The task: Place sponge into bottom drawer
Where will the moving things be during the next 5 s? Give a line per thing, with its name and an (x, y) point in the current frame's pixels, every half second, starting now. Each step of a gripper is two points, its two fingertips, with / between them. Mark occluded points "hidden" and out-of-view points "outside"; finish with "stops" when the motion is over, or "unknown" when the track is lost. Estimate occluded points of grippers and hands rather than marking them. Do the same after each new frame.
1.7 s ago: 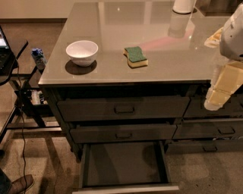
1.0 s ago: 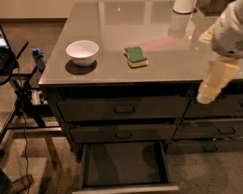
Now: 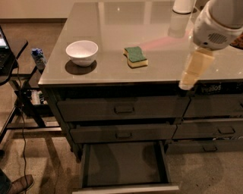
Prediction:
robot gripper: (184, 87)/(191, 40) (173, 83)/(184, 40) (162, 80)/(176, 41) (152, 78)/(169, 43) (142, 73)/(163, 44) (135, 67)/(161, 42) (127, 60)/(159, 41) (127, 60)/(160, 40) (122, 59)/(156, 41) (119, 58)/(152, 43) (118, 59)/(151, 45)

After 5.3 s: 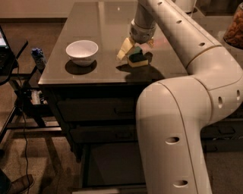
green and yellow sponge: (136, 57) (136, 57) (137, 56) (138, 55) (138, 55) (139, 55) (142, 56) (147, 61) (148, 64) (149, 71) (152, 79)
robot gripper: (119, 60)/(151, 47) (122, 61)/(151, 49) (127, 61)/(147, 52) (129, 61)/(146, 52) (131, 60)/(145, 53) (132, 60)/(146, 53) (135, 60)/(149, 53) (140, 66)/(154, 58) (141, 69)/(155, 61) (142, 75)/(156, 67) (145, 84)/(159, 75)

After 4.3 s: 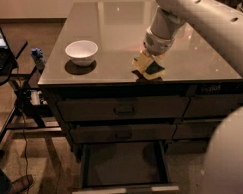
green and yellow sponge: (148, 68) (151, 76) (154, 84) (158, 98) (160, 106) (153, 119) (147, 133) (145, 137) (142, 146) (139, 157) (137, 160)
robot gripper: (141, 73)/(155, 65) (144, 81)/(158, 73) (147, 89)/(160, 81) (150, 102)/(164, 94) (152, 111)/(166, 103) (145, 123)/(160, 117) (139, 136)/(153, 131) (137, 140)/(152, 135) (135, 148)/(149, 145) (132, 158)/(146, 157) (130, 161)/(145, 160)

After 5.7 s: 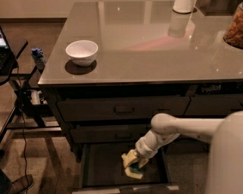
green and yellow sponge: (132, 167) (128, 170) (128, 171) (129, 172) (131, 173) (132, 174) (131, 174) (132, 174) (133, 175) (132, 174) (130, 171)
robot gripper: (125, 167)/(139, 167) (121, 168)/(135, 171) (120, 169)/(134, 172) (122, 169)/(135, 174) (124, 169)/(136, 176) (125, 169)/(137, 177) (125, 169)/(137, 177) (126, 170)/(137, 178) (126, 171)/(137, 179) (125, 169)/(136, 178) (124, 167)/(134, 175)

